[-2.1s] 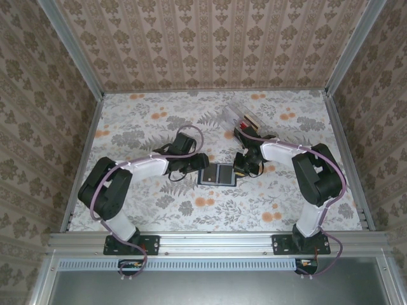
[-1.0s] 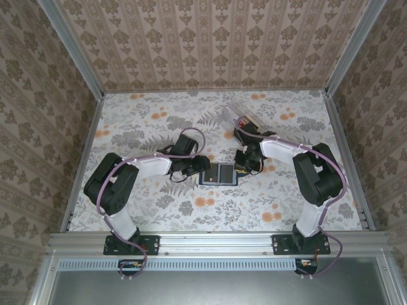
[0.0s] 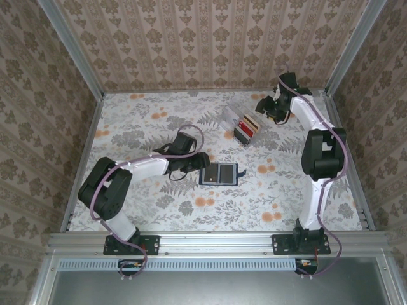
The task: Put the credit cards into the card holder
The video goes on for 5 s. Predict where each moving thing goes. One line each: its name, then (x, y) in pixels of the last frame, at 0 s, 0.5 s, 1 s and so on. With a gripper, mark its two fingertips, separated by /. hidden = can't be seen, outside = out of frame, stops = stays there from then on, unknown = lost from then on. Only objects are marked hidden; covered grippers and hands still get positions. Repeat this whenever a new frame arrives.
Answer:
clear plastic box of cards: (242, 125) (237, 128) (232, 131) (232, 131) (233, 131) (234, 131) (235, 130) (236, 130) (239, 130) stops
gold credit card with black stripe: (252, 122) (246, 128) (241, 133) (241, 134) (243, 135) (244, 135) (245, 135) (245, 134) (246, 132) (244, 138) (237, 154)
robot's right gripper: (258, 112)/(268, 117) (248, 122)/(255, 128) (246, 130)/(255, 134) (240, 130)/(248, 129) (240, 134)/(248, 132) (243, 133)/(251, 130) (245, 132)/(251, 130) (247, 131)/(251, 129) (248, 127)/(249, 127) (246, 128)/(246, 128) (244, 153)/(244, 153)

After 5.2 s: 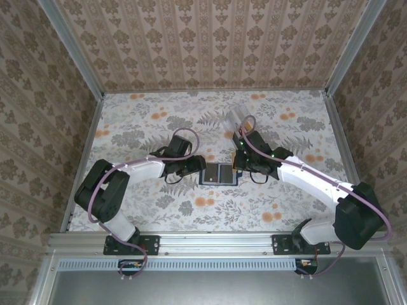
gold credit card with black stripe: (235, 161) (235, 167) (235, 172) (232, 171) (226, 167) (220, 165) (218, 167) stops
robot's right gripper: (238, 161)/(238, 161) (238, 171)/(238, 171) (239, 170)/(239, 170) (236, 169)/(236, 169) (230, 168)/(230, 169) (220, 165)/(220, 165) (225, 169)/(225, 169) stops

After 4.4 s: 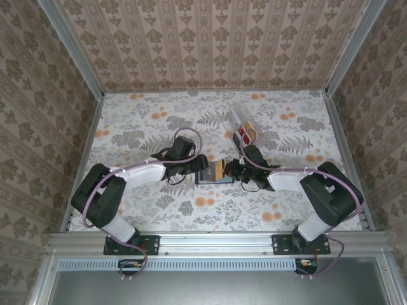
gold credit card with black stripe: (220, 170) (220, 169) (220, 169) (221, 170) (221, 171) (220, 170) (217, 171) (214, 171) (211, 170) stops
robot's right gripper: (225, 170)/(225, 170) (224, 169)/(224, 169) (224, 171)/(224, 171) (225, 170)/(226, 170) (225, 171)/(225, 171) (224, 171)/(224, 171) (221, 172)/(221, 173) (215, 172)/(215, 172) (214, 172)/(217, 174) (214, 168)/(217, 169) (213, 169)/(215, 170)

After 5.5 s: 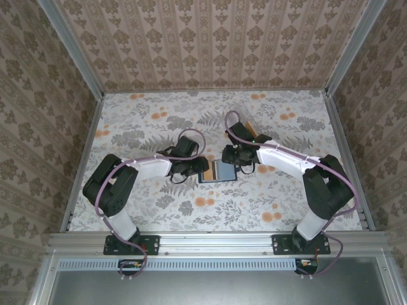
robot's left gripper: (197, 169)/(206, 167) (197, 170)/(206, 167) (200, 168)/(208, 164) (207, 158)/(214, 154) (220, 162)/(226, 158) (221, 164)/(227, 159) (212, 159)/(220, 156) (204, 157)/(212, 153) (206, 164)/(214, 161) (212, 168)/(220, 166) (213, 168)/(220, 166)
robot's right gripper: (226, 158)/(235, 160) (235, 170)/(240, 170) (238, 170)/(239, 170) (236, 169)/(237, 169) (234, 169)/(235, 169) (236, 165)/(240, 167) (237, 167)/(241, 168) (237, 167)/(241, 168) (236, 166)/(240, 167) (238, 163)/(242, 165) (239, 164)/(241, 164)

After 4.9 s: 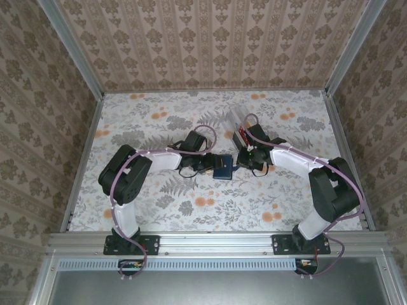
robot's right gripper: (239, 164)/(241, 164) (239, 164)/(242, 165) (239, 164)/(240, 165) (233, 164)/(233, 164) (229, 165)/(229, 165) (227, 166)/(227, 166) (227, 164)/(228, 165) (228, 165)/(228, 165) (228, 164)/(228, 164) (232, 160)/(234, 161) (237, 163)/(238, 163)

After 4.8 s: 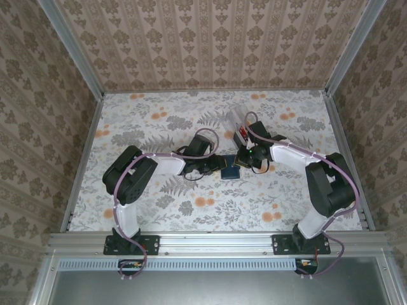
navy blue card holder: (230, 167) (230, 167) (230, 167) (230, 167) (229, 167) (228, 169) (229, 173) (231, 178) (233, 181) stops
robot's left gripper: (220, 169)/(225, 166) (220, 169)/(225, 166) (220, 169)/(225, 166) (220, 169)/(225, 166) (220, 169)/(225, 167) (220, 169)/(224, 166) (220, 169)/(223, 166) (219, 177)/(224, 175) (159, 146)/(176, 144) (123, 142)/(142, 139) (117, 150)/(139, 148)
robot's right gripper: (237, 163)/(238, 163) (235, 163)/(235, 163) (233, 163)/(233, 163) (232, 164)/(232, 164) (231, 165)/(231, 165) (230, 167)/(230, 167) (230, 171)/(231, 171) (270, 142)/(280, 144) (284, 142)/(301, 146) (276, 141)/(298, 143) (276, 139)/(298, 141)

